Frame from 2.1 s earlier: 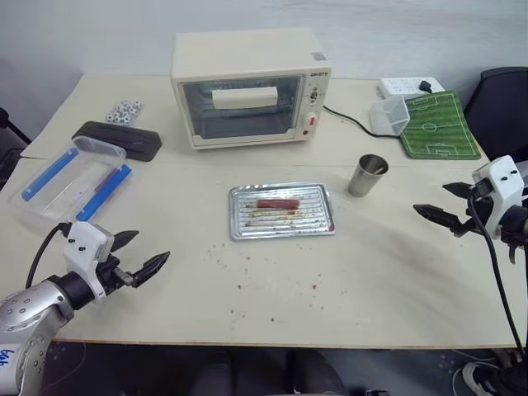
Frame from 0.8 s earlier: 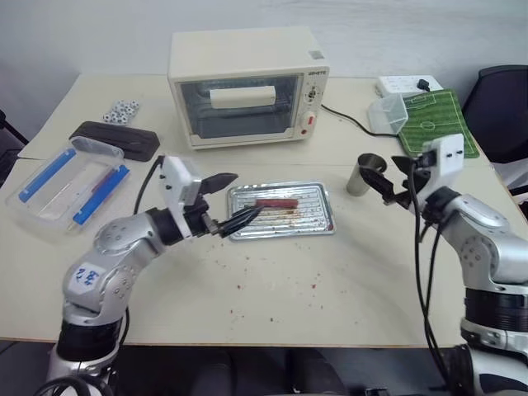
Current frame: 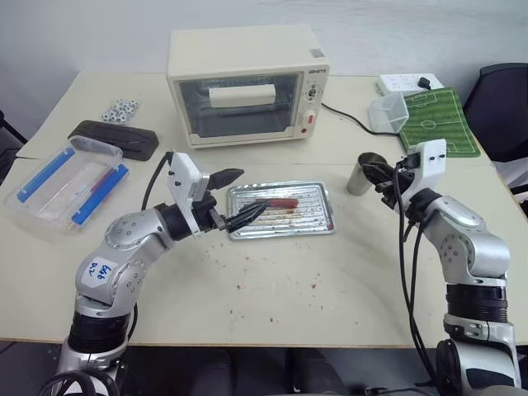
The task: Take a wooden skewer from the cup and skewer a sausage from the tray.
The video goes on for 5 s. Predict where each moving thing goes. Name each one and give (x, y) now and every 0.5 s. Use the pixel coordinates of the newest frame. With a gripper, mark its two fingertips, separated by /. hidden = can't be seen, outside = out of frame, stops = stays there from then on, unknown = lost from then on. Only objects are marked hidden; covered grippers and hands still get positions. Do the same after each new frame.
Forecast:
wooden skewer: (368, 175) (351, 172) (338, 157) (308, 166) (285, 171) (280, 162) (281, 156) (282, 154) (284, 154) (275, 152) (240, 166)
steel cup: (365, 174) (344, 174) stops
left gripper: (244, 171)/(271, 201) (246, 167)/(271, 197) (253, 166)/(279, 196) (259, 162)/(285, 195) (271, 163)/(291, 192) (277, 162)/(290, 181) (275, 155)/(286, 169) (273, 149)/(283, 160) (274, 153)/(278, 157) (259, 155)/(263, 159) (222, 170)/(226, 175)
right gripper: (362, 166)/(369, 162) (364, 158)/(366, 155) (358, 134)/(360, 131) (327, 138)/(329, 135) (306, 141)/(308, 138) (303, 134)/(305, 130) (307, 129)/(308, 125) (311, 126)/(313, 122) (312, 130)/(313, 121) (310, 143)/(312, 131) (294, 169)/(300, 158)

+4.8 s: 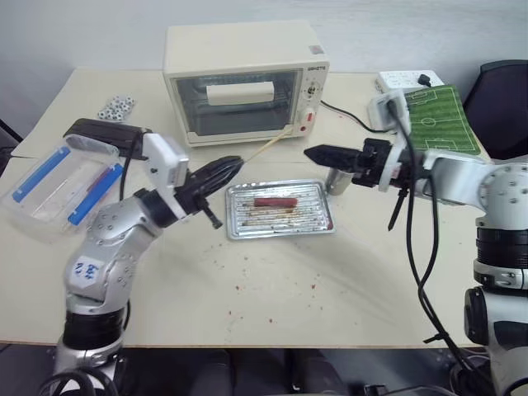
wooden skewer: (260, 150) (209, 190) (194, 195) (192, 193) (193, 188) (207, 190) (210, 188) (210, 185) stops
steel cup: (342, 173) (342, 173) (339, 172) (338, 172) (337, 172) (339, 172) (337, 172) (334, 171) stops
red sausage: (276, 202) (276, 202) (272, 201) (272, 201) (271, 201) (283, 193) (275, 194) (261, 197) (251, 205) stops
left gripper: (240, 157)/(244, 161) (196, 191)/(199, 195) (182, 196)/(186, 200) (182, 194)/(185, 198) (182, 189)/(185, 193) (194, 191)/(197, 196) (197, 189)/(200, 194) (197, 186)/(200, 190) (196, 184)/(199, 188) stops
right gripper: (304, 153)/(310, 149) (280, 195)/(285, 171) (268, 209)/(271, 192) (267, 207)/(270, 193) (267, 206)/(270, 196) (281, 198)/(284, 184) (272, 197)/(275, 184) (256, 199)/(259, 189) (245, 207)/(247, 195) (244, 211)/(250, 195) (248, 209)/(252, 199)

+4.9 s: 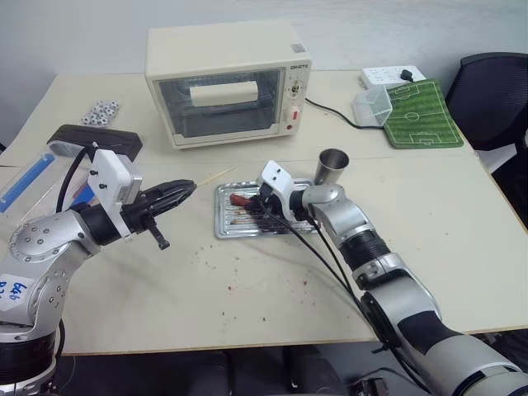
wooden skewer: (206, 181) (210, 185) (227, 203) (235, 214) (239, 220) (240, 219) (242, 218) stops
red sausage: (250, 205) (266, 208) (296, 213) (306, 212) (312, 213) (309, 215) (307, 214) (307, 215) (307, 215) (304, 216) (307, 212)
left gripper: (194, 181)/(196, 186) (198, 185)/(200, 189) (213, 202)/(214, 207) (220, 213)/(220, 218) (223, 218)/(224, 224) (224, 216)/(224, 221) (225, 215)/(226, 220) stops
right gripper: (244, 208)/(249, 199) (261, 212)/(266, 202) (295, 219)/(297, 207) (305, 218)/(307, 207) (310, 219)/(313, 207) (308, 220)/(311, 208) (307, 219)/(309, 207) (306, 220)/(309, 208) (306, 221)/(309, 209) (303, 222)/(305, 210) (305, 218)/(308, 206)

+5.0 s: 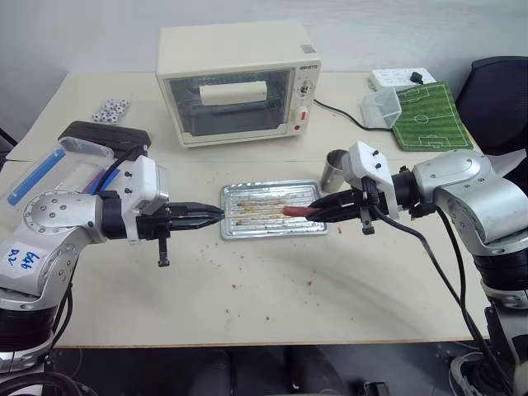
wooden skewer: (243, 215) (243, 215) (244, 215) (244, 215) (244, 215) (244, 215) (248, 213) (261, 219) (237, 209) (101, 182) (36, 179)
red sausage: (307, 212) (305, 211) (306, 213) (307, 215) (308, 216) (307, 215) (301, 210) (300, 217) (273, 202) (127, 161) (56, 156)
left gripper: (224, 211)/(224, 217) (225, 212)/(225, 217) (225, 211)/(226, 217) (225, 211)/(226, 216) (225, 210)/(226, 216) (225, 210)/(226, 215) (229, 209)/(229, 215) (242, 215)/(243, 221) (218, 208)/(219, 213) (85, 192)/(88, 196) (24, 187)/(29, 191)
right gripper: (305, 218)/(308, 206) (304, 218)/(308, 205) (305, 219)/(308, 207) (306, 221)/(309, 209) (307, 222)/(310, 210) (306, 222)/(309, 210) (299, 216)/(303, 204) (299, 224)/(301, 211) (299, 206)/(300, 176) (289, 178)/(296, 143) (276, 171)/(286, 135)

